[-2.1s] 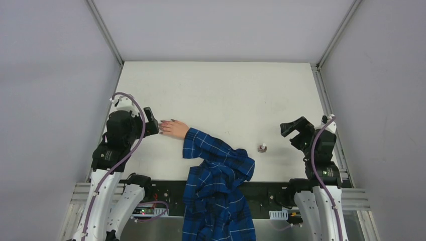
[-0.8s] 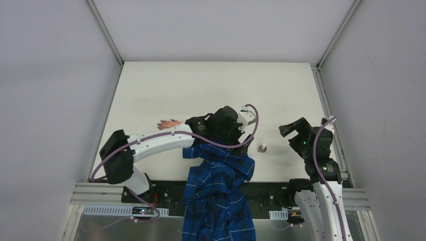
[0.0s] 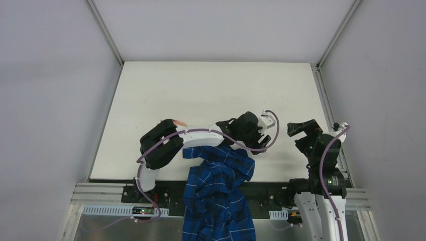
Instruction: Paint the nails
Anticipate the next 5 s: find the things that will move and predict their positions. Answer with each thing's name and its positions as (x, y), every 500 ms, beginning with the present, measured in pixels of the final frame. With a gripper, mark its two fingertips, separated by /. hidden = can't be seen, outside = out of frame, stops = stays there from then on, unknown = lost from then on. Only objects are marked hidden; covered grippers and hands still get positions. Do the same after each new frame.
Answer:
nail polish bottle with white cap: (262, 148) (262, 148) (262, 148) hidden hidden hidden (221, 137) (221, 138) (222, 139) (223, 137) (223, 135)
robot's left gripper: (258, 139)/(265, 150) (265, 141)/(270, 148) (267, 146)/(268, 149) (264, 146)/(265, 147) (244, 131)/(246, 132) (229, 129)/(230, 129) (223, 131)/(224, 132) (224, 132)/(224, 133) (225, 134)/(226, 134) (226, 133)/(226, 134) (226, 129)/(227, 130)
robot's right gripper: (290, 124)/(301, 138) (291, 126)/(303, 140) (292, 126)/(303, 140) (291, 126)/(303, 140) (265, 127)/(276, 135) (239, 140)/(245, 138) (219, 148)/(226, 142) (217, 145)/(224, 139) (217, 144)/(221, 139) (219, 143)/(221, 141) (220, 138)/(223, 136)

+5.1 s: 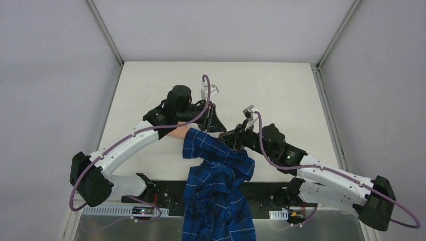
nail polish bottle with white cap: (223, 134) (227, 125) (235, 120) (236, 122) (230, 128) (224, 134) (220, 136) (220, 134) (217, 124) (225, 116) (234, 110)
robot's left gripper: (226, 128)/(227, 128) (223, 121)/(224, 121) (206, 116)/(218, 122) (211, 116)/(220, 127) (221, 125)/(224, 134) (223, 129)/(224, 132) (224, 130)/(224, 132) (223, 126)/(224, 127) (220, 117)/(221, 118) (217, 114)/(218, 115) (209, 121)/(219, 127)
robot's right gripper: (220, 136)/(223, 134) (218, 127)/(222, 126) (234, 119)/(237, 119) (227, 132)/(229, 131) (217, 141)/(218, 139) (216, 141)/(217, 139) (216, 141)/(216, 139) (216, 136)/(217, 134) (214, 124)/(216, 123) (213, 119)/(216, 118) (232, 111)/(235, 111)

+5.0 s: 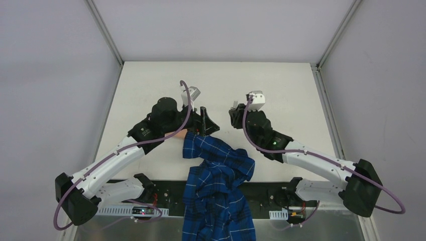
nail polish bottle with white cap: (234, 109) (229, 127) (226, 139) (221, 146) (222, 148) (223, 148) (222, 149) (222, 147) (221, 145) stops
robot's left gripper: (209, 121)/(220, 126) (216, 125)/(223, 136) (221, 131)/(224, 142) (223, 137)/(222, 149) (224, 140)/(224, 146) (224, 141)/(224, 145) (225, 145)/(225, 146) (226, 144)/(225, 145) (222, 138)/(222, 139) stops
robot's right gripper: (231, 110)/(235, 110) (223, 133)/(225, 132) (222, 145)/(224, 143) (213, 156)/(214, 153) (218, 154)/(219, 151) (219, 154)/(219, 151) (218, 155)/(219, 152) (219, 156)/(223, 144) (220, 158)/(223, 145) (216, 156)/(218, 146) (216, 154)/(217, 145)

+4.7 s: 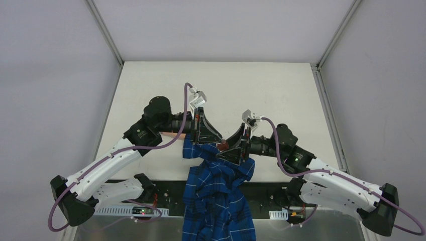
nail polish bottle with white cap: (222, 144) (221, 143) (220, 139) (213, 128) (206, 118) (206, 114) (217, 120) (228, 126) (225, 134) (222, 139) (222, 140)
robot's left gripper: (223, 137)/(223, 139) (223, 138)/(223, 139) (222, 133)/(222, 134) (216, 120)/(217, 120) (207, 108)/(208, 108) (203, 107)/(206, 107) (196, 109)/(208, 117) (208, 116)/(213, 129) (219, 130)/(220, 143) (221, 132)/(221, 140) (222, 135)/(222, 139)
robot's right gripper: (216, 155)/(218, 146) (215, 150)/(216, 147) (215, 143)/(216, 140) (211, 128)/(213, 125) (202, 114)/(206, 112) (201, 112)/(204, 110) (218, 105)/(222, 104) (224, 126)/(226, 125) (222, 140)/(222, 138) (218, 148)/(218, 146) (217, 149)/(217, 146)

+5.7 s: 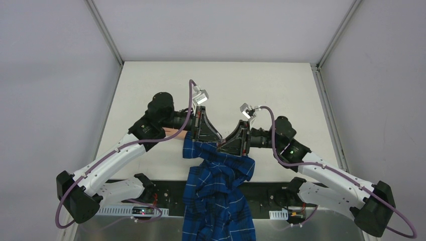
nail polish bottle with white cap: (221, 142) (221, 135) (212, 122) (207, 114) hidden hidden hidden (221, 144) stops
robot's left gripper: (222, 139)/(222, 140) (224, 131)/(225, 131) (219, 117)/(220, 118) (210, 111)/(211, 111) (201, 112)/(213, 116) (208, 118)/(217, 129) (216, 125)/(218, 139) (221, 136)/(221, 141) (222, 140)/(221, 141) (220, 137)/(220, 139) (218, 135)/(218, 137)
robot's right gripper: (216, 148)/(217, 146) (216, 139)/(218, 136) (212, 124)/(215, 122) (204, 117)/(208, 115) (214, 110)/(217, 109) (221, 117)/(224, 116) (217, 147)/(217, 144) (216, 153)/(216, 150) (216, 153)/(216, 150) (221, 153)/(223, 143) (222, 151)/(223, 139)

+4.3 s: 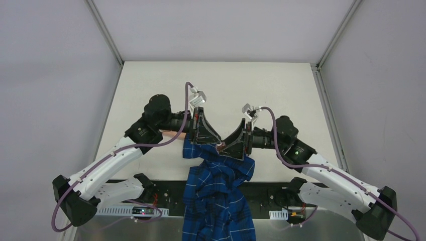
nail polish bottle with white cap: (221, 144) (219, 142) (218, 141) (217, 139) (215, 129) (206, 117) (208, 113) (221, 112) (219, 134) (218, 143) (218, 146)
robot's left gripper: (221, 139)/(221, 140) (218, 135)/(218, 137) (217, 135)/(217, 137) (217, 133)/(217, 134) (216, 122)/(217, 123) (207, 110)/(208, 111) (205, 108)/(206, 108) (202, 113)/(213, 122) (210, 122)/(214, 136) (216, 136)/(216, 144) (218, 141)/(217, 145)
robot's right gripper: (219, 152)/(220, 144) (223, 151)/(225, 141) (216, 150)/(216, 141) (214, 145)/(215, 143) (212, 134)/(214, 131) (204, 120)/(207, 118) (202, 118)/(205, 116) (218, 116)/(221, 115) (217, 145)/(218, 143) (218, 152)/(218, 150) (217, 155)/(217, 152)

